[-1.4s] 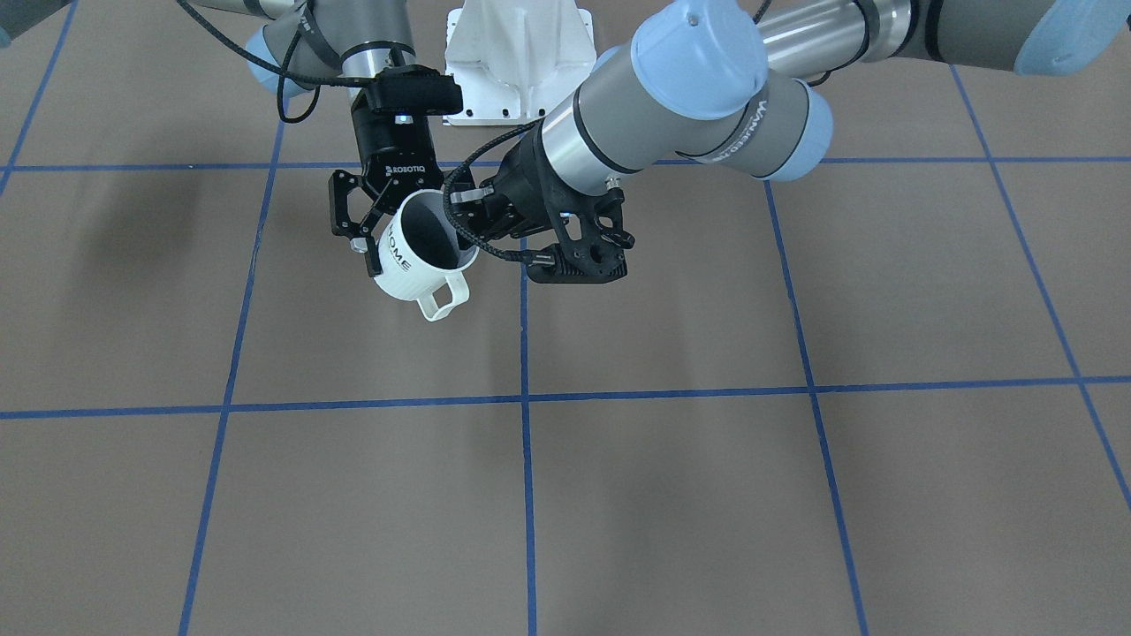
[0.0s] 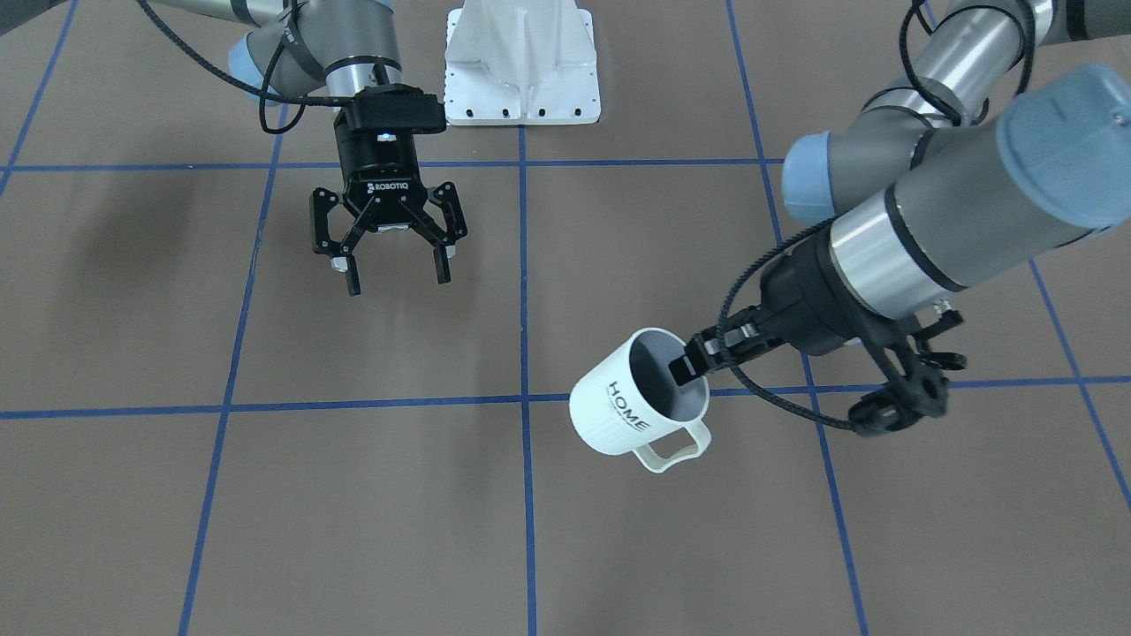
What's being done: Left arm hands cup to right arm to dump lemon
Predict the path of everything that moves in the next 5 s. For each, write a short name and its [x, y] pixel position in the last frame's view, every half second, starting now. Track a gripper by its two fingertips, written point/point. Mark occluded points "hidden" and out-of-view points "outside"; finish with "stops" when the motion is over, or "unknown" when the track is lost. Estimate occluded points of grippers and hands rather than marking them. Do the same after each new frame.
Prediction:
white HOME mug: [638, 397] [778, 416] [919, 434] [987, 418] [982, 366] [977, 314] [956, 294] [937, 290] stops
robot's left gripper: [669, 371]/[667, 372] [833, 439]/[831, 440] [987, 470]/[984, 471] [1034, 392]/[1030, 392] [1031, 325]/[1028, 325] [1021, 293]/[1018, 293] [990, 284]/[987, 285] [979, 273]/[966, 273] [1014, 248]/[954, 246] [1099, 275]/[1023, 276] outside
robot's right gripper: [441, 284]/[358, 296] [365, 341]/[276, 363] [191, 365]/[89, 392] [3, 347]/outside outside outside outside outside outside outside outside

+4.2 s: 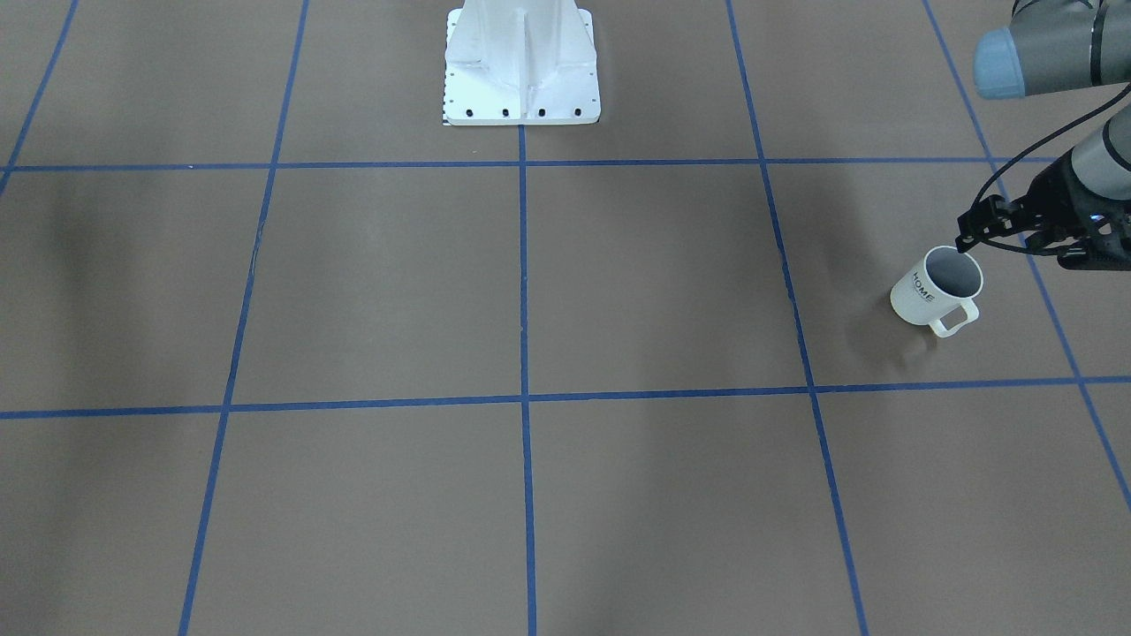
robot's left gripper: [1033, 253]/[966, 252] outside/[1077, 283] outside outside outside outside outside outside outside stops

